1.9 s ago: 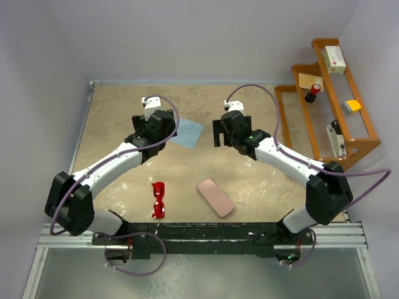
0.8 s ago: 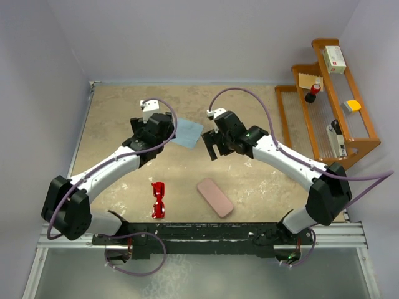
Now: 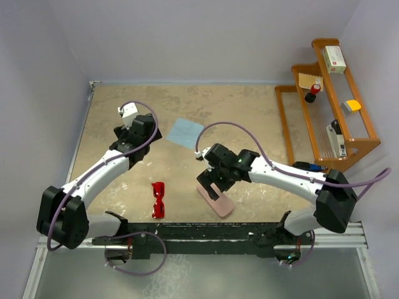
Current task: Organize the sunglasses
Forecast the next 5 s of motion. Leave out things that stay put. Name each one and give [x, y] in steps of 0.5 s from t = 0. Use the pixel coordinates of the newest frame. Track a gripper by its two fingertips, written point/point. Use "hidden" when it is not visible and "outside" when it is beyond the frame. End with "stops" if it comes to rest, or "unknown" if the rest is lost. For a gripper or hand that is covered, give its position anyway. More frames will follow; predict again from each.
pink glasses case: [215, 197] [215, 197] [215, 197] [215, 197] [215, 197] [214, 198] [213, 199] [212, 199] [200, 188] [209, 149] [212, 122]
robot's left gripper: [131, 139]/[152, 130] [130, 141]/[151, 132] [130, 143]/[151, 134] [130, 143]/[152, 134] [130, 143]/[152, 134] [130, 143]/[152, 134] [130, 143]/[152, 134] [130, 143]/[152, 134] [132, 143]/[153, 134] [144, 136]/[165, 128] [165, 119]/[181, 117]
robot's right gripper: [211, 196]/[226, 183] [213, 208]/[226, 194] [211, 210]/[224, 197] [212, 209]/[223, 198] [212, 209]/[223, 198] [210, 210]/[221, 199] [210, 210]/[220, 199] [209, 211]/[220, 199] [197, 197]/[209, 186] [203, 156]/[216, 149] [206, 130]/[215, 126]

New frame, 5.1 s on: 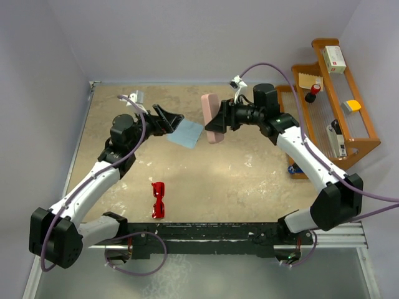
pink glasses case: [213, 118] [206, 108] [206, 107] [205, 106] [199, 110] [194, 110] [192, 114] [192, 114] [191, 112] [189, 109] [189, 108]
robot's left gripper: [169, 118]/[182, 116] [183, 106]/[193, 107] [187, 101]/[193, 106] [194, 103]/[196, 108] [195, 100]/[194, 107] [196, 101]/[193, 109] [196, 102]/[194, 108] [196, 104]/[194, 109] [195, 102]/[192, 109] [191, 98]/[185, 108] [190, 100]/[183, 112]
robot's right gripper: [206, 127]/[214, 123] [202, 117]/[208, 113] [201, 115]/[207, 112] [202, 115]/[205, 111] [197, 119]/[199, 116] [192, 120]/[193, 116] [191, 123]/[192, 119] [191, 124]/[192, 120] [194, 120]/[192, 116] [196, 116]/[191, 112] [200, 117]/[192, 112]

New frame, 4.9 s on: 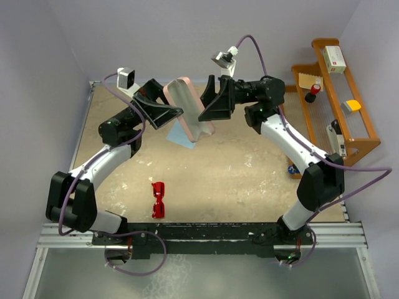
pink glasses case: [189, 109] [189, 106] [188, 103] [188, 102] [187, 98] [190, 90] [192, 82] [194, 80] [198, 97] [202, 120] [212, 133]
robot's left gripper: [190, 99]/[183, 110] [187, 100]/[181, 113] [186, 100]/[181, 113] [186, 100]/[181, 114] [184, 98]/[180, 113] [186, 95]/[181, 110] [183, 97]/[179, 111] [179, 99]/[178, 101] [175, 92]/[176, 92] [167, 91]/[168, 91] [160, 89]/[161, 89]
robot's right gripper: [199, 117]/[192, 112] [200, 108]/[191, 105] [201, 103]/[191, 102] [201, 100]/[191, 101] [201, 96]/[190, 97] [202, 93]/[191, 94] [206, 85]/[192, 85] [213, 75]/[199, 74] [205, 95]/[201, 98] [208, 117]/[209, 118] [213, 128]/[217, 131]

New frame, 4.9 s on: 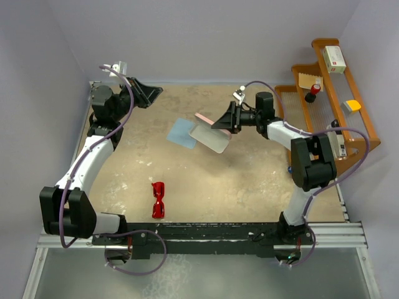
pink glasses case: [211, 133] [217, 138] [220, 140] [222, 140] [221, 141] [221, 141] [221, 141] [221, 141] [221, 141] [223, 139] [224, 138]
robot's left gripper: [160, 89]/[161, 89] [160, 89]/[161, 89] [160, 89]/[161, 89] [161, 90]/[162, 90] [162, 90]/[163, 90] [162, 89]/[163, 89] [162, 89]/[163, 89] [163, 91]/[164, 91] [163, 92]/[164, 92] [163, 92]/[164, 92] [162, 97]/[164, 96]
robot's right gripper: [213, 126]/[216, 130] [219, 131]/[223, 136] [222, 133]/[226, 138] [223, 133]/[230, 139] [230, 125]/[240, 129] [231, 127]/[232, 127] [219, 147]/[219, 147] [218, 159]/[218, 159] [223, 160]/[223, 160] [228, 149]/[228, 149] [228, 149]/[228, 149]

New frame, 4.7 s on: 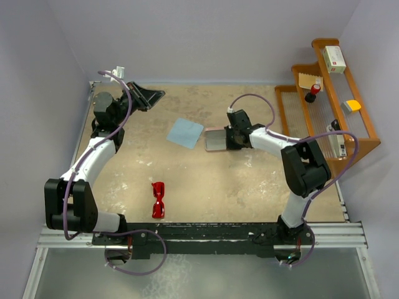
light blue cleaning cloth: [185, 133] [185, 133] [185, 133] [185, 133] [187, 138] [188, 143] [189, 149] [192, 166] [195, 177] [198, 180] [201, 182]
robot's left gripper: [163, 92]/[164, 92] [159, 104]/[164, 103] [159, 123]/[164, 121] [153, 125]/[153, 124] [149, 120]/[150, 120] [149, 120]/[149, 120] [149, 117]/[150, 117] [150, 117]/[150, 117] [150, 118]/[150, 118] [149, 121]/[150, 121] [159, 132]/[163, 131]
robot's right gripper: [228, 148]/[228, 148] [228, 147]/[228, 147] [208, 146]/[208, 146] [189, 138]/[189, 138] [183, 135]/[183, 135] [183, 141]/[183, 141] [188, 153]/[188, 153] [191, 171]/[191, 171] [197, 184]/[197, 184] [203, 189]/[203, 188] [195, 176]/[198, 174]

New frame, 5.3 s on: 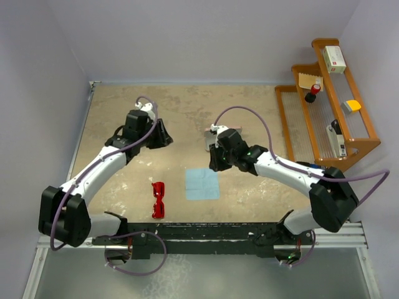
robot's left gripper: [167, 141]/[172, 141] [185, 164]/[190, 164] [186, 168]/[192, 168] [186, 170]/[191, 170] [185, 170]/[191, 170] [186, 169]/[192, 169] [183, 169]/[189, 169] [184, 171]/[190, 171] [185, 170]/[190, 170] [186, 170]/[190, 171] [188, 172]/[191, 173]
robot's right gripper: [210, 166]/[213, 165] [215, 168]/[219, 166] [217, 169]/[220, 168] [217, 169]/[220, 168] [217, 170]/[220, 168] [216, 169]/[220, 168] [216, 169]/[220, 167] [216, 169]/[220, 167] [218, 171]/[221, 170] stops

